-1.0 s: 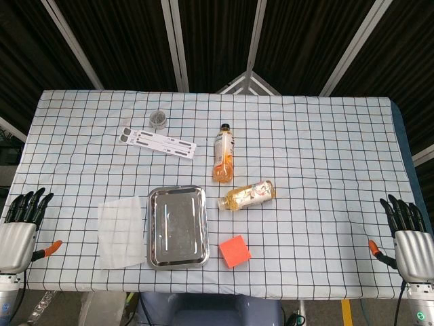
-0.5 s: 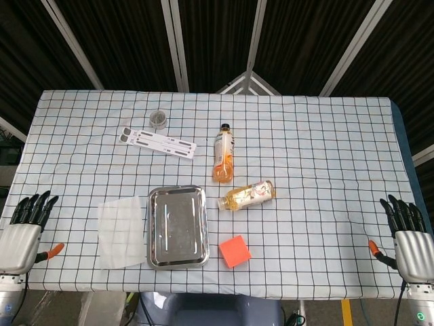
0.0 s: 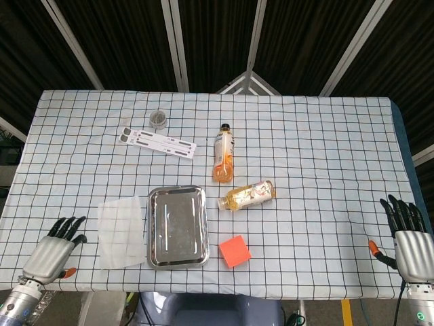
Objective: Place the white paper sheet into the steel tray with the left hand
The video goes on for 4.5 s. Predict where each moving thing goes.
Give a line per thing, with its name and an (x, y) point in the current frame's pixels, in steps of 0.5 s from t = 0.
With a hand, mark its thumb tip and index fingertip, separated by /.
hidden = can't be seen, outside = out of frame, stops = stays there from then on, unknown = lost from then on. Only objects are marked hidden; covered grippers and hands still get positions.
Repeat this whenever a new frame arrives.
white paper sheet: (121, 233) (121, 233) (121, 230) (130, 220) (159, 199) (179, 213) (179, 221) (179, 225) stops
left robot hand: (75, 270)/(85, 241) (101, 272)/(111, 249) (107, 266)/(112, 255) (114, 243)/(115, 239) (137, 203)/(139, 198) (160, 234)/(163, 229) (165, 247)/(167, 243) (167, 252)/(175, 239) (155, 253)/(172, 221) (144, 255)/(162, 213)

